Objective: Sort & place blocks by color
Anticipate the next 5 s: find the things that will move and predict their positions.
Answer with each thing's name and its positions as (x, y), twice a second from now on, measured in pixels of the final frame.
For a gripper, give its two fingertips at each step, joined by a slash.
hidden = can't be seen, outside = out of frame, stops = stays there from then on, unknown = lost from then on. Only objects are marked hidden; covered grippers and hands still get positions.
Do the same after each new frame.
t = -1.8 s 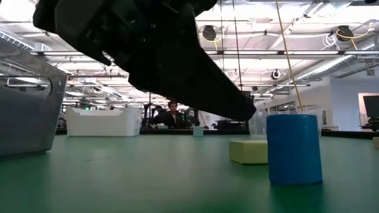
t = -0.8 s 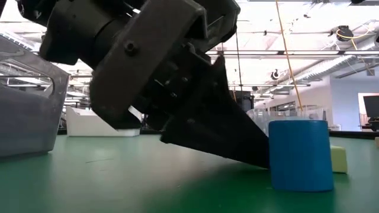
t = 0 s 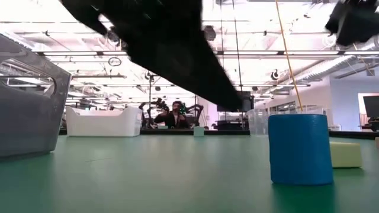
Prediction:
yellow-green rectangular block: (336, 155) (336, 155) (336, 157) (336, 156) (336, 155) (336, 155) (314, 134) (287, 108) (252, 64) (240, 40) (235, 21)
robot's left gripper: (235, 105)/(239, 107) (199, 91)/(206, 75) (204, 70)/(219, 34) (205, 70)/(219, 36) (205, 70)/(219, 36) (205, 71)/(219, 36) (208, 74)/(224, 43) (217, 86)/(245, 55) (249, 2)/outside (224, 19)/outside (225, 28)/(241, 5)
robot's right gripper: outside/(344, 40) (366, 107)/(311, 115) (369, 127)/(296, 132) (345, 9)/(279, 57) (349, 112)/(283, 119) outside/(299, 125) (367, 167)/(297, 156) (296, 128)/(277, 127) (252, 63)/(245, 64) (244, 26)/(239, 29) (237, 16)/(233, 20)

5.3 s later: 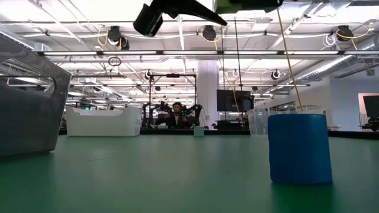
yellow-green rectangular block: (227, 6) (232, 10) (208, 36) (146, 60) (110, 85) hidden hidden hidden hidden hidden hidden
teal cube: (198, 131) (198, 131) (198, 131) (198, 131) (198, 131) (198, 131) (198, 131) (198, 131) (198, 131) (198, 131) (199, 111)
robot's left gripper: (226, 27)/(242, 3) (233, 19)/(238, 12) (213, 41)/(218, 36) (143, 63)/(147, 62) (110, 85)/(114, 86) (98, 102)/(102, 103) (97, 101)/(105, 104) stops
robot's right gripper: outside/(228, 5) (236, 10)/(232, 17) (267, 32)/(262, 38) (249, 52)/(253, 54) (219, 60)/(226, 62) (203, 78)/(212, 79) (195, 100)/(203, 102) (194, 116)/(199, 115) (194, 125)/(200, 124) (197, 128)/(200, 127) (200, 118)/(202, 118)

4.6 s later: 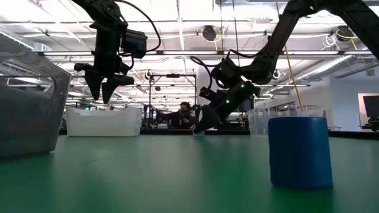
teal cube: (198, 131) (199, 106) (223, 83) (288, 59) (354, 39) hidden hidden hidden hidden hidden hidden
robot's left gripper: (97, 100)/(105, 104) (98, 100)/(106, 103) (126, 80)/(135, 78) (150, 64)/(159, 58) (152, 62)/(160, 56) (148, 62)/(156, 57) (156, 46)/(162, 38) (165, 35)/(170, 21) (150, 9)/outside outside outside
robot's right gripper: (197, 128)/(200, 127) (198, 108)/(201, 109) (211, 74)/(213, 75) (268, 56)/(270, 63) outside outside outside outside outside outside/(277, 32) (353, 5)/(276, 55)

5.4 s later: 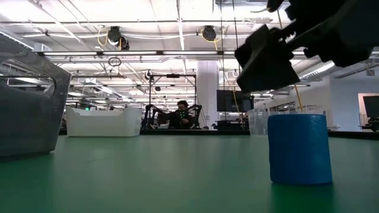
blue cylinder block: (300, 149) (300, 149) (282, 145) (232, 83) (191, 2) (185, 2) (181, 4) (180, 5) (139, 7) (98, 8) hidden
robot's left gripper: outside outside outside outside outside (166, 20)/outside (177, 21)/outside (180, 17)/(189, 2) (174, 26)/(182, 13) (60, 23)/(70, 4) outside
robot's right gripper: (329, 40)/(248, 81) (361, 113)/(254, 125) (283, 135)/(254, 135) (234, 60)/(225, 67) outside (187, 1)/(188, 3) (180, 2)/(181, 3) outside/(181, 1) outside/(215, 7) (336, 19)/(321, 37) outside/(366, 61)

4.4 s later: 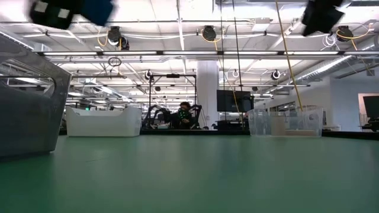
grey-green plastic bin: hidden hidden hidden hidden (368, 60) (366, 58) (375, 75) hidden hidden hidden hidden
robot's left gripper: (108, 22)/(118, 4) outside outside outside outside outside outside outside (0, 2)/outside (110, 36)/(133, 11) (169, 36)/(185, 15)
robot's right gripper: (310, 11)/(300, 30) outside/(364, 52) outside/(368, 84) outside outside outside outside outside outside outside outside

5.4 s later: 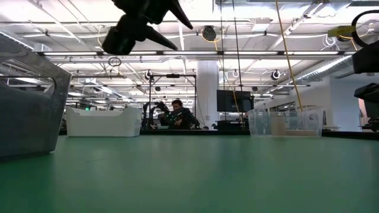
natural wooden block: hidden hidden hidden (297, 96) (275, 84) (282, 96) (284, 107) (283, 121) (283, 126) stops
robot's left gripper: (177, 47)/(190, 27) (182, 61)/(193, 45) (178, 39)/(184, 26) (152, 21)/(154, 12) (138, 35)/(139, 30) (140, 34)/(142, 29) (143, 31)/(145, 25) (135, 48)/(138, 43) (141, 74)/(144, 67) (126, 101)/(129, 95) (105, 125)/(107, 119)
robot's right gripper: outside outside outside/(374, 136) (282, 84)/(284, 88) (267, 75)/(271, 77) (278, 90)/(284, 91) (274, 94)/(284, 96) (261, 75)/(274, 83) (259, 65)/(269, 74) (258, 65)/(268, 75) (256, 70)/(265, 77)

